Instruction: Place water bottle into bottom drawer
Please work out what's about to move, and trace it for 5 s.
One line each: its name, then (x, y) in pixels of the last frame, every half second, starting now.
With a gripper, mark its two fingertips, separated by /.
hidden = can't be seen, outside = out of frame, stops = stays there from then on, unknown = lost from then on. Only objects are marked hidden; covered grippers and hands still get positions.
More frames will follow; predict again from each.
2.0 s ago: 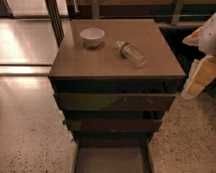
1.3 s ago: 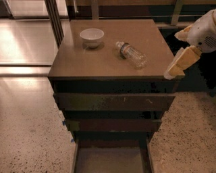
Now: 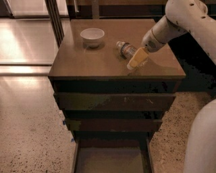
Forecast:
clear plastic water bottle: (133, 55) (132, 53) (129, 51) (128, 52) (130, 53) (136, 56) (148, 63) (153, 73) (155, 77) (150, 91) (146, 105)
robot gripper with yellow fingers: (130, 67)/(143, 44) (128, 67)/(140, 47) (128, 64)/(136, 52) (130, 63)/(135, 54) (133, 64)/(138, 55) (141, 67)/(146, 58) (153, 76)/(157, 66) (157, 88)/(161, 77) (157, 93)/(162, 81) (152, 107)/(157, 97) (147, 122)/(152, 113)

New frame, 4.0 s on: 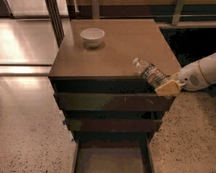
clear plastic water bottle: (155, 77) (150, 91) (146, 105) (147, 112) (147, 119) (148, 127) (147, 138) (145, 150) (141, 155) (136, 156) (132, 158)
robot gripper with yellow fingers: (157, 93)/(162, 81) (152, 107)/(157, 97) (147, 122)/(152, 113) (147, 129)/(151, 120) (146, 135)/(150, 127) (145, 142)/(148, 134) (144, 151)/(146, 144) (141, 162)/(143, 155) (137, 166)/(139, 159) (133, 166)/(135, 160) (129, 166)/(131, 160)

